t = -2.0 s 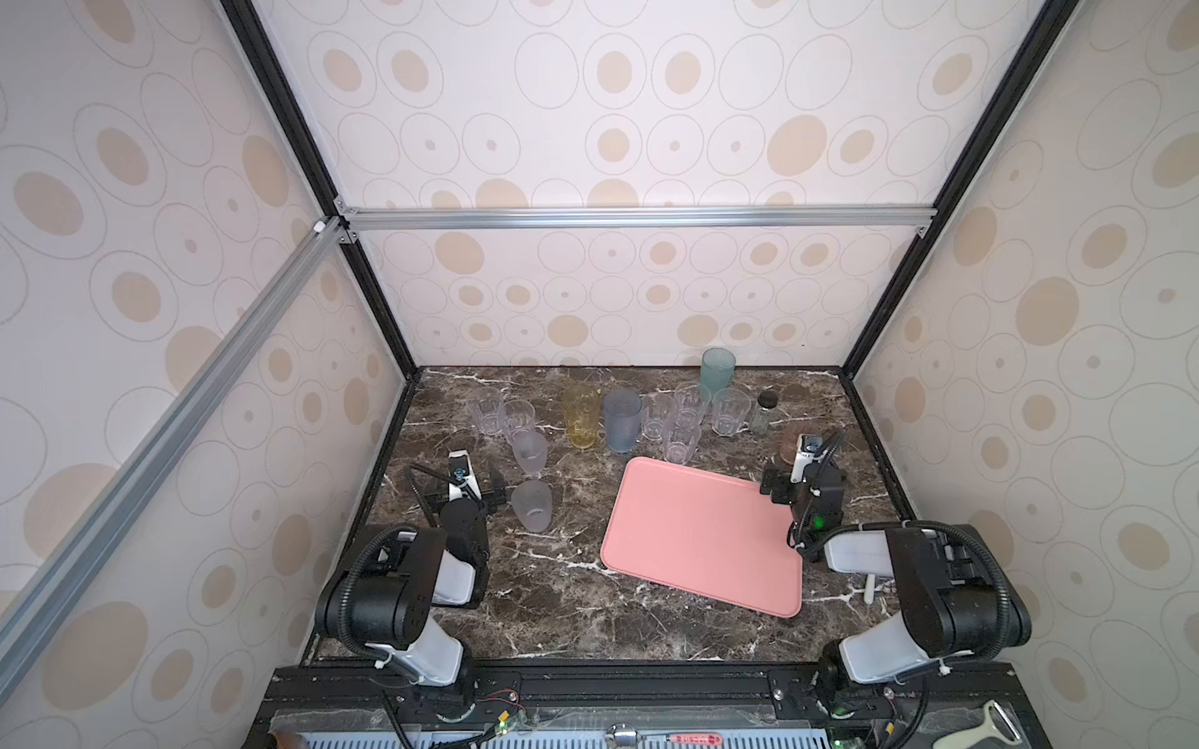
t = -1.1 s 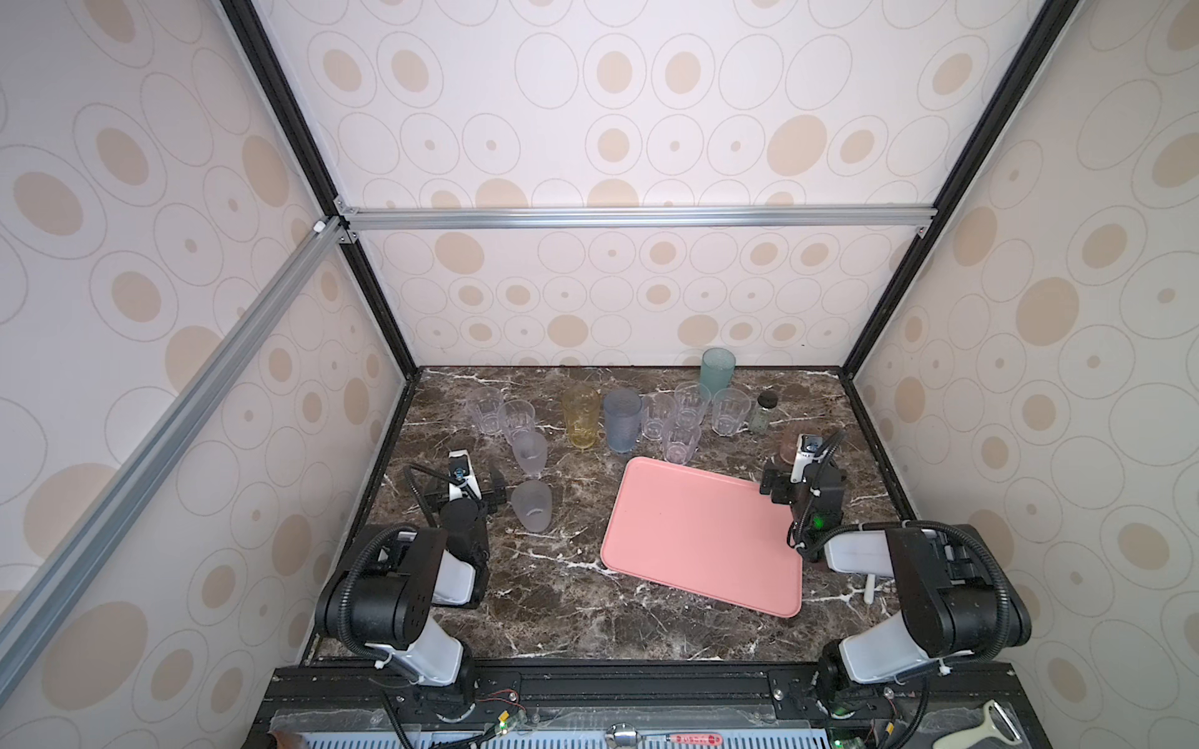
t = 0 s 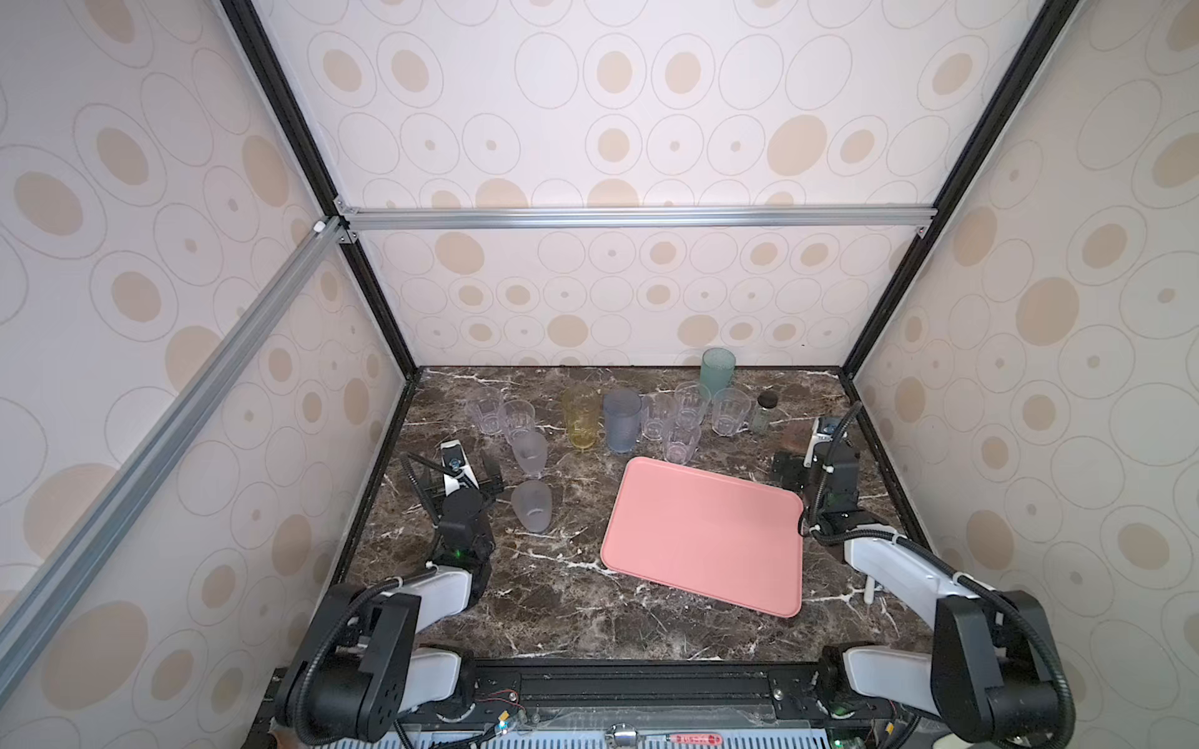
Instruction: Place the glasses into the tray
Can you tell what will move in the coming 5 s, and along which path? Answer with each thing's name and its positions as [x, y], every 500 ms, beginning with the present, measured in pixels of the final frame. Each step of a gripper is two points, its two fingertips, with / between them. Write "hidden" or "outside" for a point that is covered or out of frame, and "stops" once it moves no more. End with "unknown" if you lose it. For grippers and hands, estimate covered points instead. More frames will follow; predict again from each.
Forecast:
left gripper: [487, 461]/[502, 485] [469, 420]/[492, 448] [564, 436]/[571, 464] [623, 486]/[619, 520] [633, 506]/[627, 538] [634, 537]/[627, 570] [631, 545]/[626, 578] [632, 519]/[629, 552] [653, 464]/[651, 495] [674, 423]/[673, 453] [678, 421]/[674, 448]
right gripper: [770, 477]/[779, 455] [774, 468]/[787, 441] [783, 515]/[796, 489] [781, 517]/[792, 489] [771, 514]/[780, 486] [753, 500]/[760, 471] [745, 495]/[749, 466] [739, 484]/[742, 454] [721, 452]/[725, 424] [714, 434]/[717, 406] [721, 448]/[723, 419]

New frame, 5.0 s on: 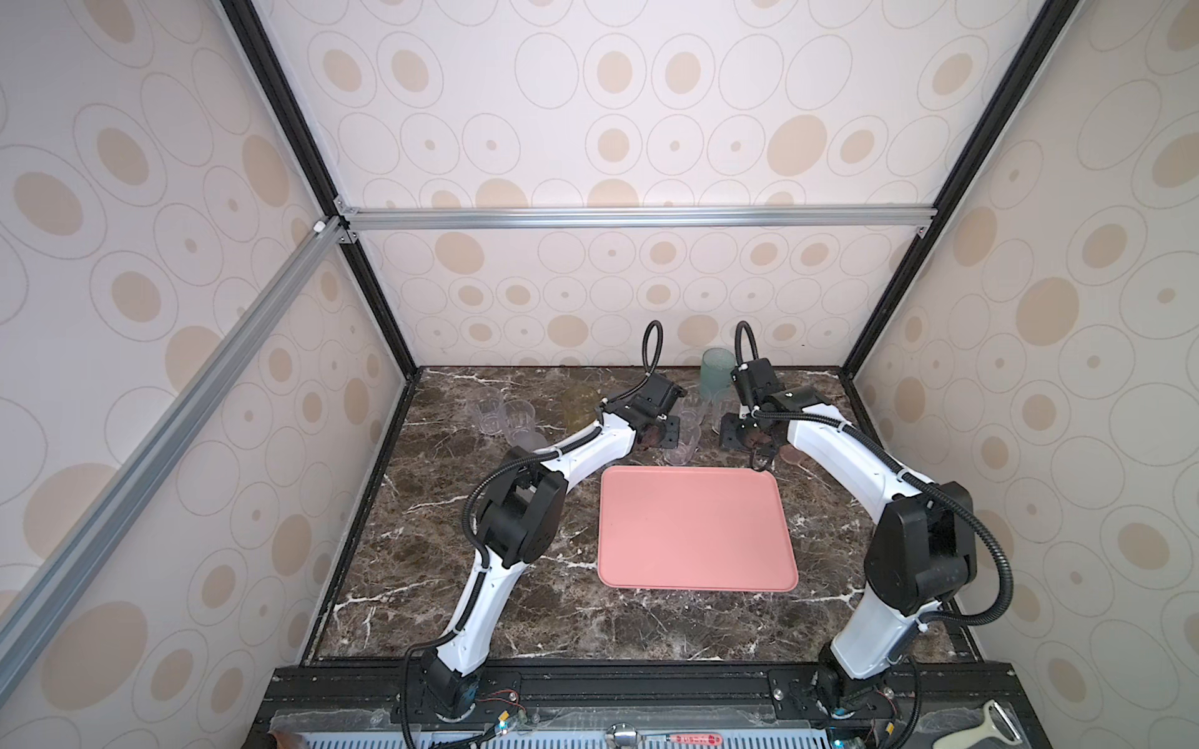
clear glass: [684, 438] [693, 434] [678, 451] [662, 468] [649, 481] [645, 481] [638, 478] [631, 476] stops
left gripper: [678, 421]/[674, 448] [682, 421]/[678, 448] [669, 436]/[665, 464] [655, 451]/[651, 481] [644, 463]/[640, 494] [640, 463]/[637, 491] [594, 468]/[590, 501] [581, 470]/[577, 505] [578, 470]/[574, 507] [595, 471]/[589, 507] [640, 472]/[628, 505]
right gripper: [721, 448]/[723, 419] [721, 449]/[723, 421] [699, 465]/[700, 436] [677, 480]/[678, 451] [658, 492]/[658, 463] [653, 491]/[651, 463] [646, 482]/[641, 455] [637, 477]/[632, 451] [628, 473]/[622, 447] [643, 460]/[640, 434] [692, 435]/[695, 409]

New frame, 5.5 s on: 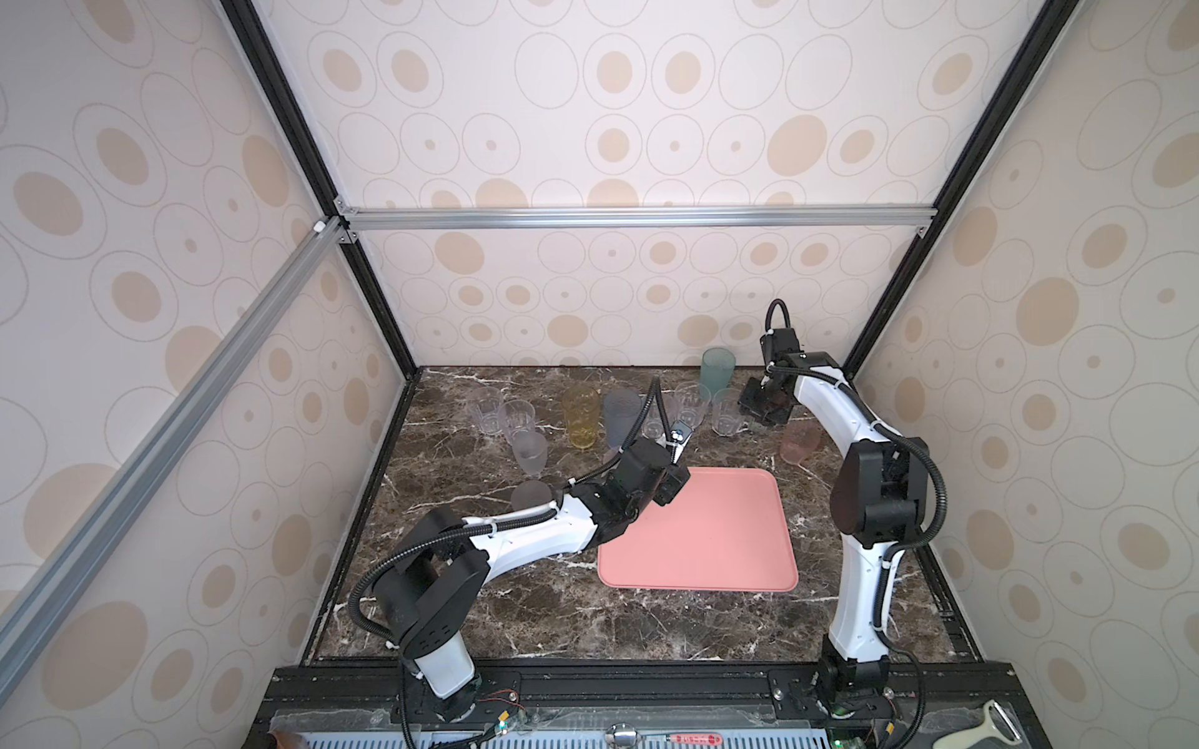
clear glass: [729, 412] [729, 412] [727, 415] [727, 412] [688, 455] [671, 479] stops
left gripper: [686, 474]/[667, 504] [686, 477]/[665, 509] [684, 476]/[663, 508] [667, 466]/[648, 500] [626, 479]/[609, 515] [624, 485]/[605, 522] [625, 483]/[607, 522] [625, 482]/[608, 521] [644, 475]/[626, 512] [674, 466]/[655, 497] [684, 463]/[665, 492]
right gripper: [740, 410]/[749, 384] [737, 408]/[744, 382] [733, 413]/[741, 387] [734, 412]/[738, 384] [697, 455]/[693, 425] [676, 476]/[671, 448] [676, 470]/[670, 442] [675, 465]/[669, 437] [682, 443]/[680, 416] [695, 411]/[698, 386] [698, 402]/[703, 378]

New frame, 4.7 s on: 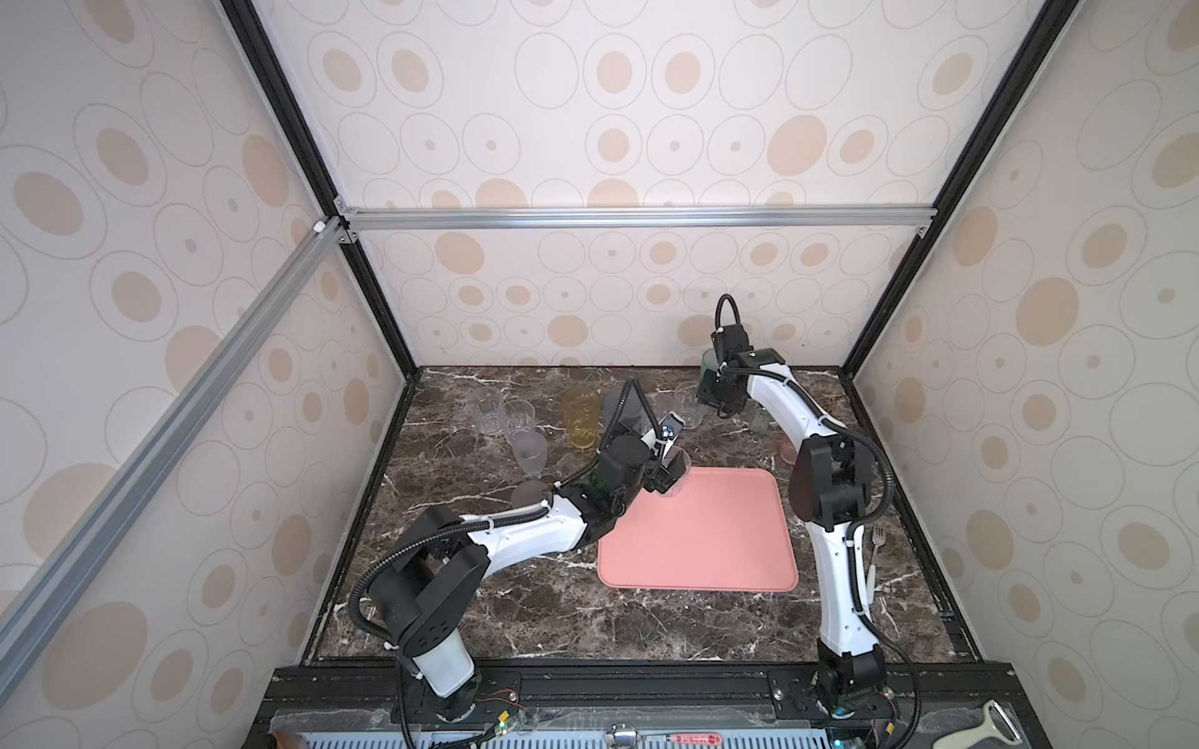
clear glass: [691, 406] [691, 406] [709, 416] [719, 446] [717, 470] stops
left gripper: [684, 463]/[665, 492] [684, 463]/[665, 492] [668, 456]/[652, 489] [653, 463]/[639, 497] [648, 472]/[635, 506] [648, 473]/[635, 507] [648, 474]/[635, 507] [649, 480]/[633, 512] [649, 484]/[631, 516] [648, 483]/[629, 515] [644, 475]/[627, 507]
right gripper: [699, 401]/[704, 376] [697, 403]/[702, 378] [718, 415]/[721, 387] [729, 445]/[730, 416] [726, 466]/[725, 438] [724, 466]/[722, 438] [721, 466]/[720, 438] [696, 429]/[702, 401] [676, 411]/[685, 383] [669, 414]/[674, 386] [690, 409]/[692, 380]

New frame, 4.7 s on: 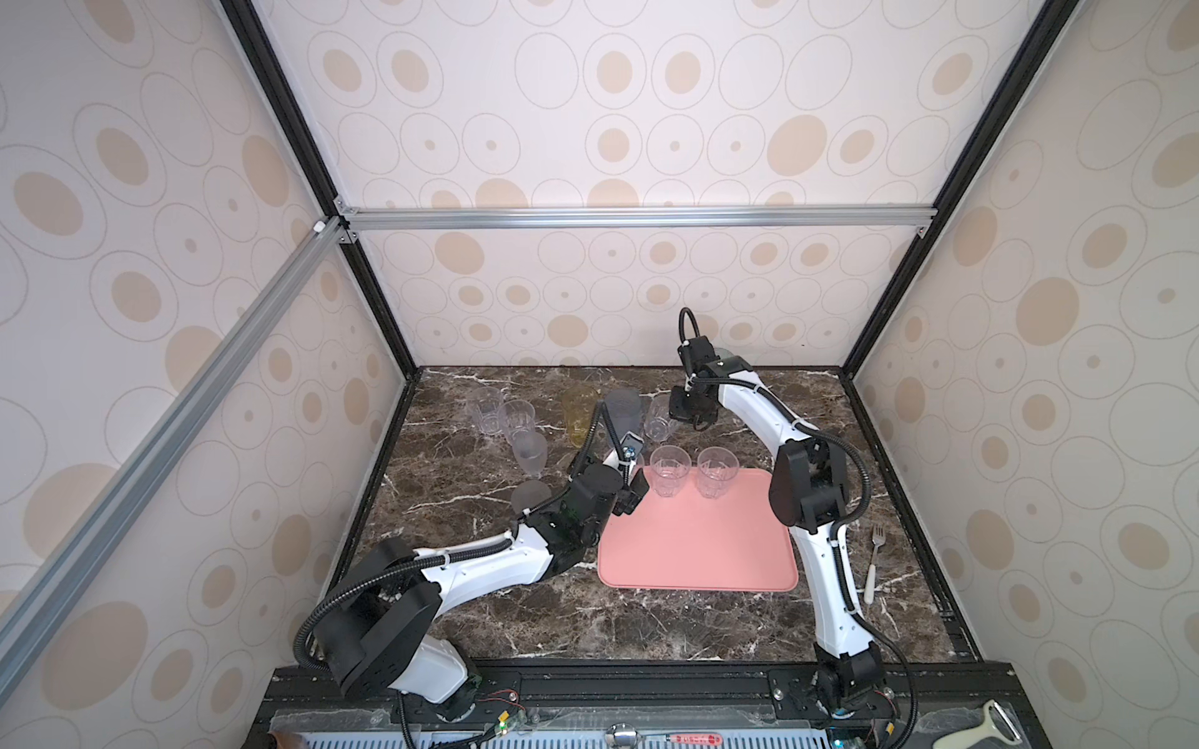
clear glass: [659, 418] [695, 393] [741, 442] [762, 476] stops
left gripper: [648, 481]/[629, 513] [641, 470]/[626, 502] [635, 474]/[621, 507] [632, 477]/[619, 511] [633, 479]/[620, 513] [633, 479]/[620, 513] [633, 476]/[620, 510] [623, 466]/[613, 499] [612, 455]/[604, 487] [597, 418]/[591, 450] [600, 398]/[591, 430]
right gripper: [671, 418]/[674, 389] [706, 401]/[708, 373] [750, 448]/[753, 418] [771, 477]/[774, 448] [766, 481]/[768, 451] [763, 475]/[767, 445] [766, 470]/[769, 441] [759, 465]/[763, 434] [751, 460]/[754, 428] [743, 460]/[747, 427] [730, 449]/[735, 415]

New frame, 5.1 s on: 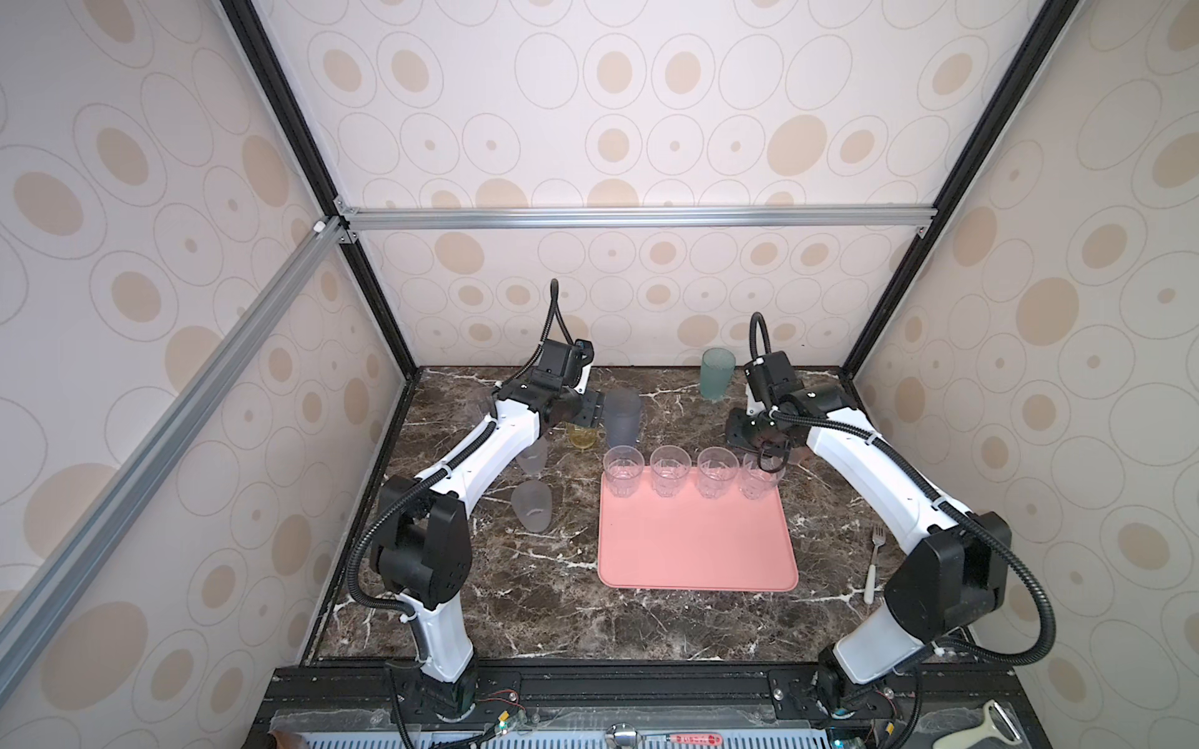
tall yellow glass: [583, 416] [583, 416] [583, 416] [583, 414] [579, 402] [566, 388] [566, 395] [569, 396] [574, 401] [589, 421] [622, 476]
left gripper: [601, 395]/[592, 427] [580, 385]/[572, 417] [578, 387]/[573, 416] [580, 384]/[575, 409] [576, 383]/[570, 408] [562, 374]/[559, 403] [560, 390]/[561, 419] [560, 392]/[564, 423] [562, 396]/[567, 429] [559, 399]/[563, 437] [555, 421]/[556, 457]
right gripper: [727, 446]/[732, 412] [696, 437]/[700, 405] [684, 434]/[686, 404] [684, 434]/[686, 404] [680, 434]/[682, 404] [655, 434]/[657, 401] [604, 431]/[605, 395] [587, 423]/[585, 387] [585, 422]/[580, 387] [602, 432]/[596, 397] [641, 464]/[633, 429]

